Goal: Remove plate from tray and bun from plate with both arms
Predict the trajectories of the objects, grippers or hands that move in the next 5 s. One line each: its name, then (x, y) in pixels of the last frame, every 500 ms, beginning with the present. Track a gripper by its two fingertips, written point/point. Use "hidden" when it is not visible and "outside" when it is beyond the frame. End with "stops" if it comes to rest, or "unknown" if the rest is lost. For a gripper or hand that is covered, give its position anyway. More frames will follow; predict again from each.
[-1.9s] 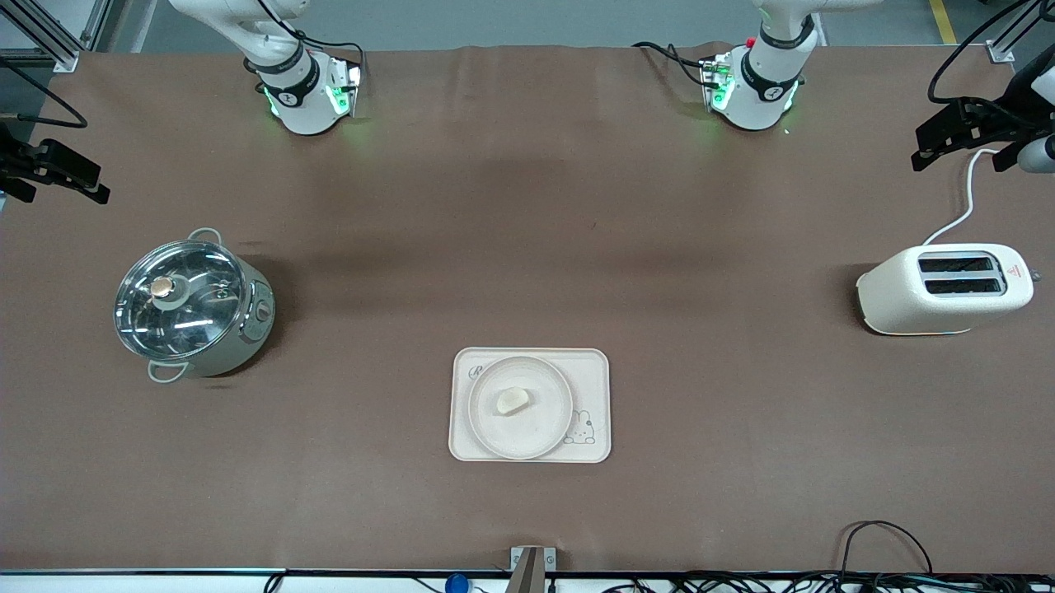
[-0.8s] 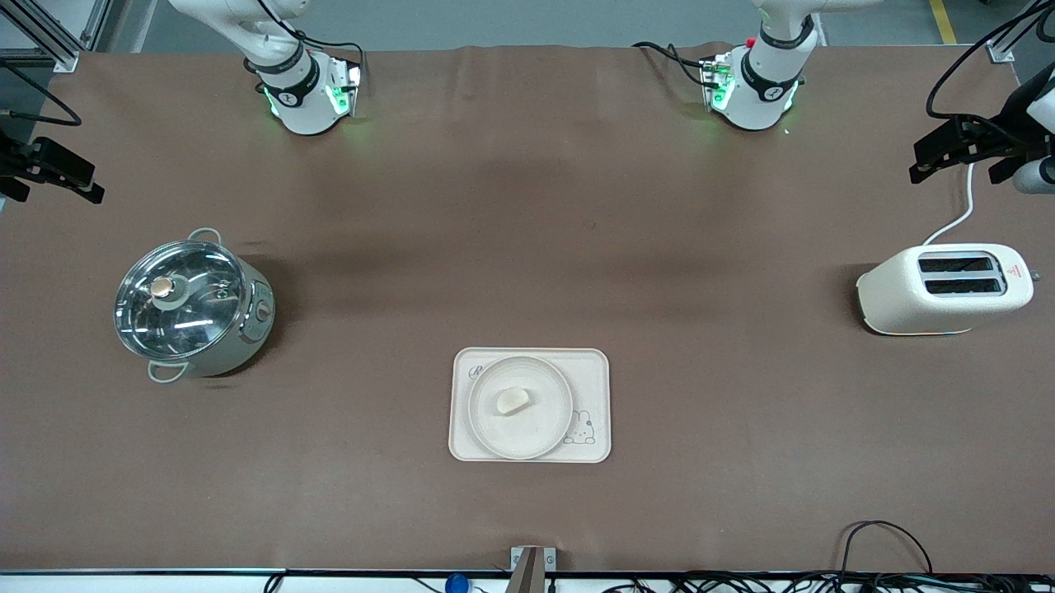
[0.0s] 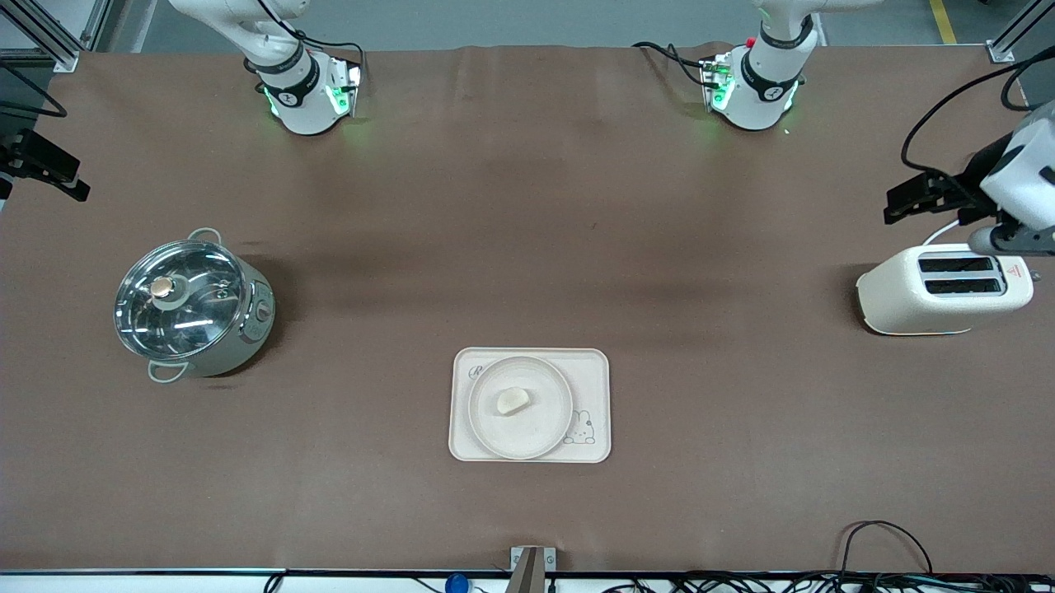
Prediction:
round cream plate: (519, 407) (519, 407) (519, 407) (519, 407) (519, 407) (519, 407) (519, 407) (519, 407) (524, 410) (525, 377) (523, 327)
small pale bun: (513, 400) (513, 400) (513, 400) (513, 400) (513, 400) (513, 400) (513, 400) (513, 400) (517, 405) (518, 372) (515, 322)
robot's left gripper: (890, 216)/(958, 217) (877, 229)/(944, 230) (881, 229)/(948, 230) (878, 229)/(945, 230) (874, 228)/(941, 231) (873, 228)/(940, 231) (864, 227)/(931, 231) stops
robot's right gripper: (12, 193)/(84, 195) (13, 188)/(86, 191) (17, 192)/(89, 194) (154, 272)/(207, 271) (326, 345)/(365, 349) (424, 361)/(461, 365) (458, 387)/(477, 389) (469, 396)/(477, 397) (478, 401)/(480, 401) (483, 387)/(485, 387) (474, 321)/(476, 321)

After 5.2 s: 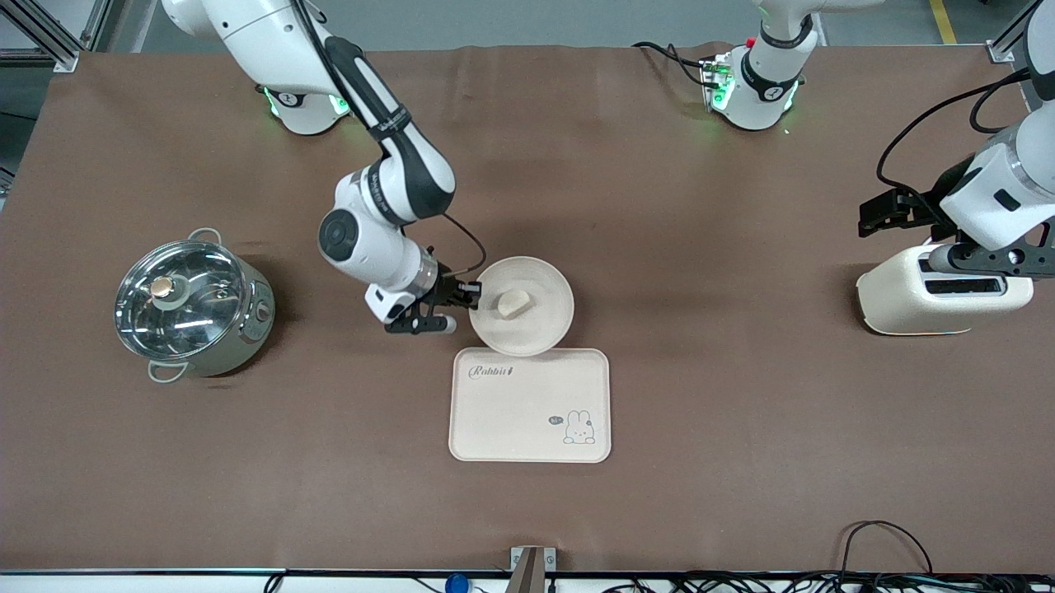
robot's left gripper: (863, 231)/(930, 235) (864, 232)/(931, 235) (864, 232)/(930, 235) (831, 232)/(896, 240) (668, 259)/(725, 269) (526, 268)/(573, 266) (491, 285)/(529, 274) (498, 295)/(531, 282) (506, 297)/(520, 291) (550, 304)/(567, 296) (715, 341)/(735, 332)
robot's right gripper: (473, 305)/(475, 305) (484, 288)/(485, 288) (481, 288)/(483, 288) (468, 290)/(491, 289) (422, 299)/(457, 301) (294, 337)/(341, 332) (174, 321)/(232, 316) (49, 222)/(119, 226) (39, 184)/(110, 190) (35, 189)/(105, 195) (23, 198)/(91, 205)

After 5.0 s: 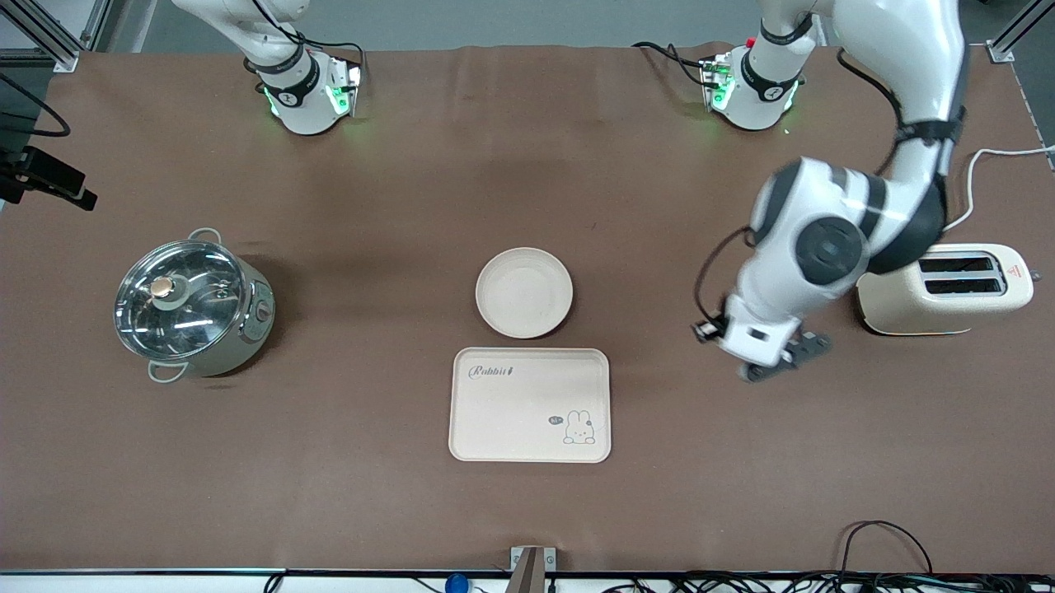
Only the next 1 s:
robot's left gripper: (702, 334)/(723, 325) (745, 384)/(764, 375) (738, 400)/(775, 384)
robot's right gripper: (23, 197)/(92, 203) (18, 216)/(85, 219) (2, 199)/(73, 204)

